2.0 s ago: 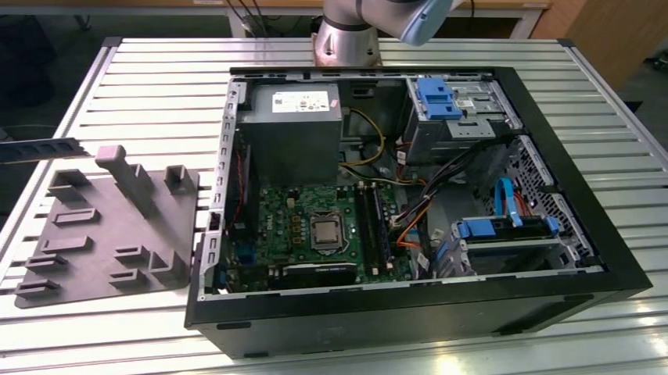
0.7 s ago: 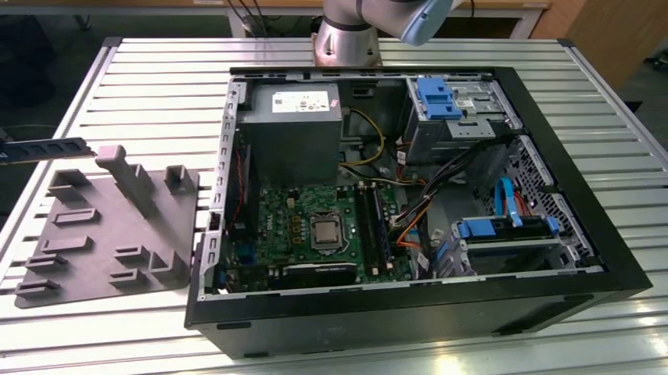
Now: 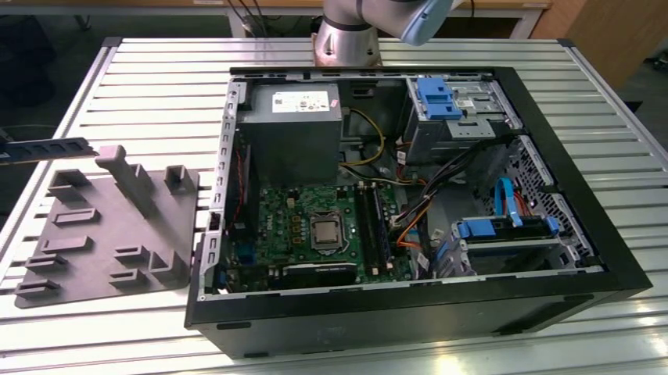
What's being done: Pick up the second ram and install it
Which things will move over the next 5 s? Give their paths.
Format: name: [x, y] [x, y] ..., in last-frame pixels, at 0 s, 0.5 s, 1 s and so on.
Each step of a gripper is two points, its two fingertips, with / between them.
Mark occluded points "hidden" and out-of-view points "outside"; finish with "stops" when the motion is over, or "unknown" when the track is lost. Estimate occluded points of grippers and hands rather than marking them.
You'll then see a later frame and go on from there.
black RAM stick: [9, 152] [11, 152] [12, 152] [15, 152] [19, 152] [22, 152] [24, 152] [26, 152] [27, 152] stops
gripper: outside outside outside outside [3, 156]/[2, 157] [6, 156]/[5, 157] [8, 156]/[8, 157] [11, 156]/[10, 157] [13, 155]/[13, 157] stops

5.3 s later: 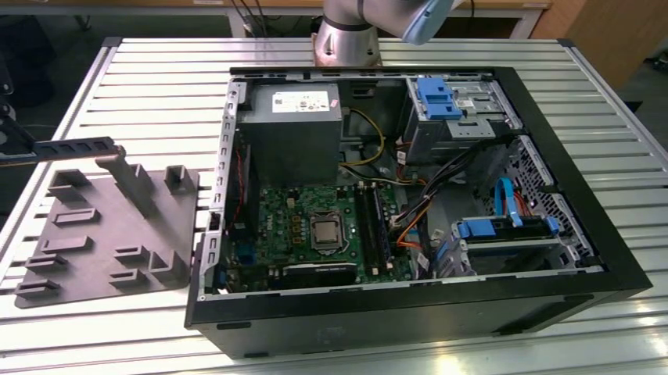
black RAM stick: [34, 152] [39, 151] [43, 151] [47, 151] [51, 151] [54, 151] [58, 151] [63, 151] [69, 151] [75, 150] [81, 150]
gripper: [20, 155]/[20, 156] [24, 155]/[24, 156] [28, 155]/[28, 156] [32, 155]/[32, 156] [35, 155]/[35, 156] [39, 154]/[38, 156] [43, 154]/[42, 156] [47, 154]/[47, 155] [53, 154]/[53, 155] [59, 154]/[59, 155] [66, 153]/[65, 155]

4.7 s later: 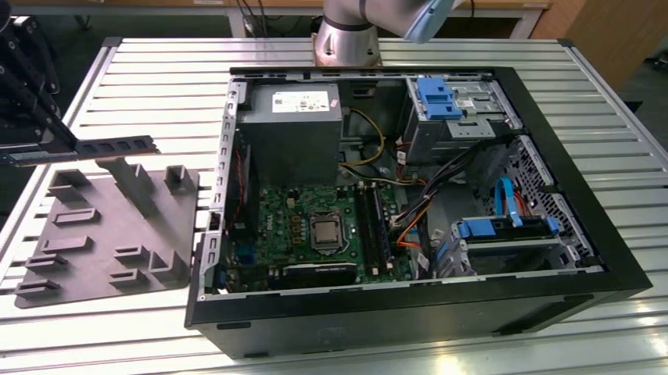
black RAM stick: [77, 150] [83, 150] [90, 149] [96, 149] [100, 149] [104, 149] [110, 149] [115, 149] [120, 149] [124, 149] [129, 148]
gripper: [62, 154]/[61, 155] [68, 153]/[68, 155] [75, 153]/[75, 154] [82, 153]/[81, 154] [86, 153]/[85, 154] [90, 152]/[90, 154] [95, 152]/[95, 153] [101, 152]/[101, 153] [106, 152]/[106, 153] [110, 152]/[110, 153] [114, 151]/[114, 153]

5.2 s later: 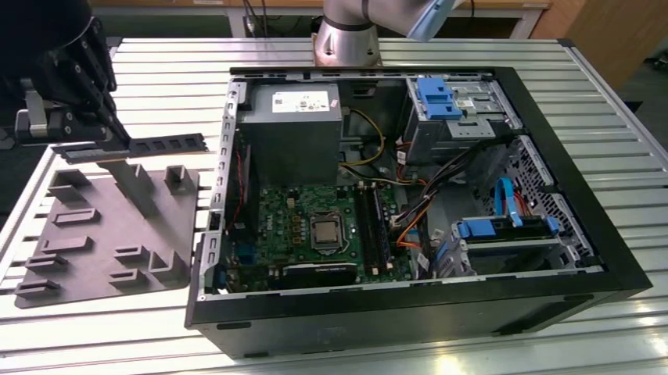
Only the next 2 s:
black RAM stick: [130, 148] [136, 148] [140, 148] [144, 148] [148, 148]
gripper: [116, 151]/[116, 153] [122, 151]/[121, 152] [126, 151]/[126, 152] [131, 151]/[131, 152] [136, 151]/[136, 152]

